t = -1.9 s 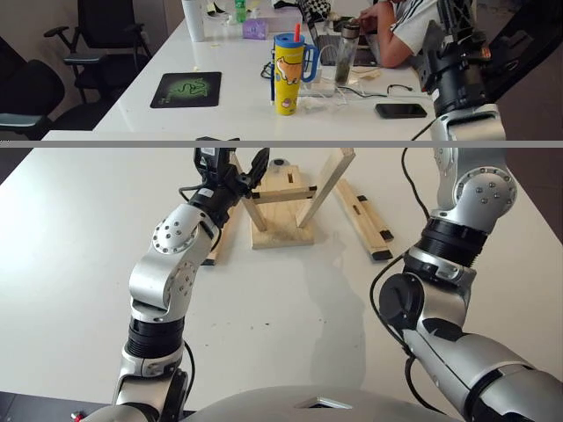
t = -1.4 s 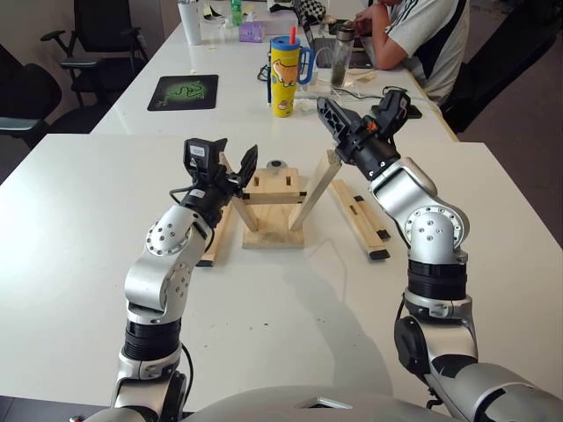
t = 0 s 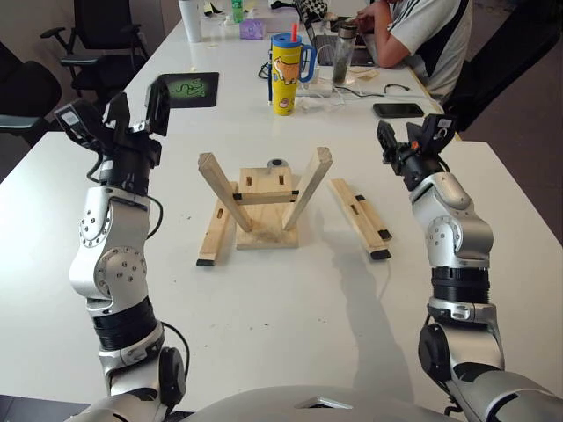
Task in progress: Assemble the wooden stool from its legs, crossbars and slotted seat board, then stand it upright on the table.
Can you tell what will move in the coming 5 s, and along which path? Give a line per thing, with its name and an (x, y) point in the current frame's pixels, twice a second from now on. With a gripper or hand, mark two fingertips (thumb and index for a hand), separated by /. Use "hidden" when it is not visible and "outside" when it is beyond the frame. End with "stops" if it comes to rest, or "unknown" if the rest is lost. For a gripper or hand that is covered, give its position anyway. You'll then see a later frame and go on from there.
wooden stool seat with two joined legs: (267, 201) (270, 206) (274, 211) (275, 213) (273, 213) (280, 215) (290, 218) stops
left gripper: (122, 91)/(161, 77) (166, 133)/(196, 129) (209, 174)/(231, 182) (227, 199)/(242, 213) (216, 221)/(229, 240) (225, 239)/(239, 259) (234, 211)/(252, 225) (233, 204)/(255, 217) (227, 200)/(251, 210) (221, 197)/(248, 203) (223, 196)/(251, 203)
right gripper: (380, 121)/(390, 125) (328, 151)/(336, 142) (276, 181)/(282, 159) (267, 180)/(272, 162) (306, 171)/(315, 167) (316, 210)/(326, 195) (314, 217)/(324, 198) (321, 212)/(338, 197) (339, 222)/(358, 209) (357, 231)/(378, 221) (366, 227)/(384, 220)
human hand on the right: (365, 11)/(357, 13) (365, 10)/(357, 13) (366, 10)/(358, 13) (365, 10)/(357, 13) (368, 7)/(362, 8) (370, 11)/(366, 12) (364, 25)/(359, 29) stops

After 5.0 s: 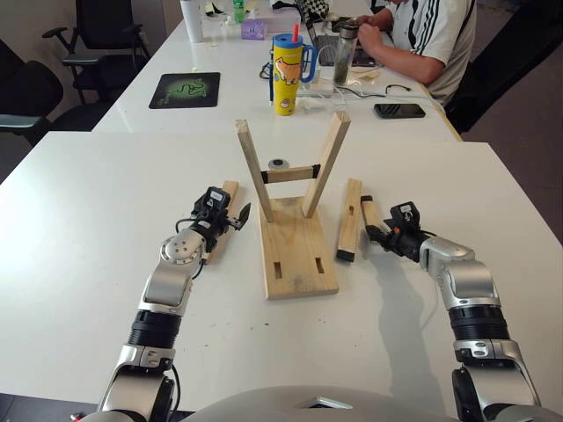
short wooden crossbar with black ends: (372, 219) (377, 217) (379, 216) (406, 140) (372, 74) (275, 107) (268, 132) (266, 134) (208, 159) (201, 192) (199, 189)
left gripper: (223, 196)/(251, 203) (223, 196)/(251, 203) (224, 196)/(251, 202) (218, 172)/(246, 175) (226, 132)/(253, 128) (242, 97)/(266, 91) (232, 86)/(253, 84) (228, 87)/(244, 88) (175, 122)/(190, 124) (179, 161)/(190, 164) (177, 161)/(188, 163)
right gripper: (366, 227)/(384, 220) (377, 224)/(389, 219) (378, 225)/(391, 221) (401, 156)/(419, 152) (370, 102)/(390, 92) (283, 136)/(299, 117) (275, 156)/(289, 135) (274, 161)/(289, 137) (342, 110)/(362, 96) (396, 123)/(405, 116) (388, 153)/(398, 153)

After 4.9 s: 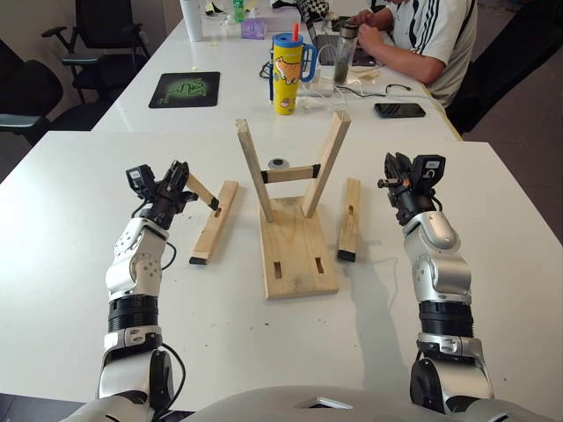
slotted wooden leg: (215, 223) (213, 222) (211, 220) (208, 218) (208, 218) (208, 218) (208, 218) (208, 217) (208, 217) (209, 217) (206, 207)
left gripper: (176, 160)/(186, 163) (182, 163)/(192, 165) (188, 165)/(197, 168) (194, 168)/(202, 171) (193, 152)/(204, 153) (194, 144)/(206, 145) (197, 163)/(208, 164) (195, 144)/(208, 146) (192, 151)/(209, 153) (189, 194)/(212, 196) (183, 221)/(210, 222)
right gripper: (388, 153)/(398, 153) (387, 154)/(397, 154) (387, 155)/(397, 155) (386, 156)/(397, 156) (384, 157)/(395, 157) (382, 159)/(392, 159) (379, 161)/(389, 161) (381, 160)/(391, 160) (382, 160)/(393, 160) (383, 162)/(394, 161) (386, 157)/(397, 156)

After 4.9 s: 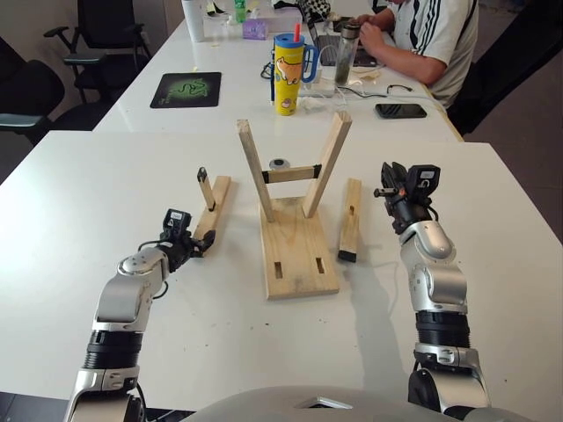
wooden stool seat with two joined legs: (294, 218) (294, 218) (294, 218) (294, 218) (294, 218) (294, 218) (294, 218) (294, 215) (280, 176) (280, 176) (285, 175)
slotted wooden leg: (209, 217) (191, 168) (172, 119) (247, 49) (323, 76) (336, 110) (362, 157) (355, 159) (362, 165) (354, 171) (350, 175)
short wooden crossbar with black ends: (207, 189) (178, 143) (150, 97) (203, 20) (286, 55) (306, 96) (335, 142) (329, 142) (326, 164) (318, 170) (312, 180)
left gripper: (186, 229)/(214, 230) (170, 188)/(197, 189) (154, 148)/(180, 149) (209, 84)/(241, 99) (270, 109)/(293, 133) (276, 157)/(294, 182) (283, 251)/(294, 280) (281, 266)/(290, 293) (270, 227)/(284, 245) (275, 219)/(289, 238) (274, 215)/(289, 235)
right gripper: (384, 163)/(395, 162) (392, 134)/(405, 133) (400, 105)/(415, 105) (363, 30)/(372, 48) (346, 27)/(348, 61) (353, 60)/(358, 78) (376, 119)/(381, 129) (369, 121)/(374, 131) (368, 134)/(374, 142) (359, 140)/(366, 146) (350, 147)/(360, 151)

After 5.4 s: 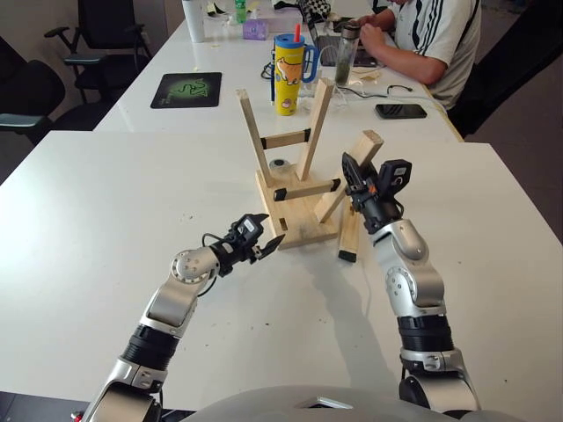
slotted wooden leg: (350, 220) (351, 220) (351, 220) (351, 220) (354, 220) (371, 219) (373, 218) (374, 218) (375, 218) (409, 145) (391, 41)
left gripper: (269, 215)/(285, 235) (267, 215)/(283, 235) (264, 215)/(280, 235) (262, 214)/(278, 235) (263, 213)/(280, 234) (261, 211)/(278, 230) (249, 199)/(267, 217) (243, 193)/(262, 210) (244, 194)/(263, 211) (234, 177)/(255, 191) (214, 101)/(235, 96)
right gripper: (344, 153)/(355, 156) (402, 95)/(411, 100) (406, 146)/(431, 144) (348, 207)/(375, 205) (343, 212)/(366, 211) (361, 209)/(380, 207) (367, 201)/(386, 200) (367, 202)/(387, 201) (365, 209)/(385, 208) (397, 143)/(419, 141) (377, 36)/(414, 29)

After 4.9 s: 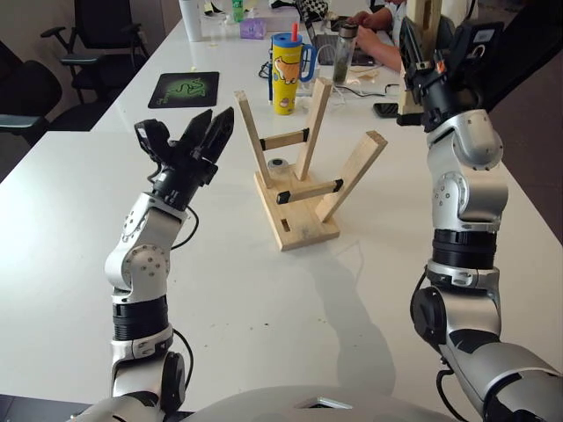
wooden stool seat with two joined legs: (291, 175) (291, 175) (291, 175) (291, 175) (291, 175) (291, 174) (291, 174) (298, 171) (305, 167) (310, 164) (309, 164)
slotted wooden leg: (421, 28) (274, 92) (267, 129) (265, 132) (246, 140) (228, 147) (209, 155) (223, 164) (236, 173) (249, 179) (258, 174)
short wooden crossbar with black ends: (310, 192) (310, 192) (310, 192) (310, 192) (308, 191) (307, 190) (305, 189) (307, 185) (309, 181) stops
left gripper: (211, 109)/(231, 107) (225, 68)/(249, 53) (218, 72)/(244, 57) (221, 76)/(240, 65) (206, 91)/(222, 81) (191, 106)/(204, 96) (176, 120)/(186, 112) (191, 132)/(201, 124) (205, 143)/(216, 136) (222, 150)/(232, 144) (241, 143)/(250, 137)
right gripper: (405, 18)/(444, 16) (268, 112)/(293, 81) (258, 147)/(276, 117) (257, 150)/(274, 120) (286, 146)/(302, 127) (315, 142)/(329, 135) (344, 137)/(356, 142) (348, 135)/(361, 142) (352, 133)/(365, 142) stops

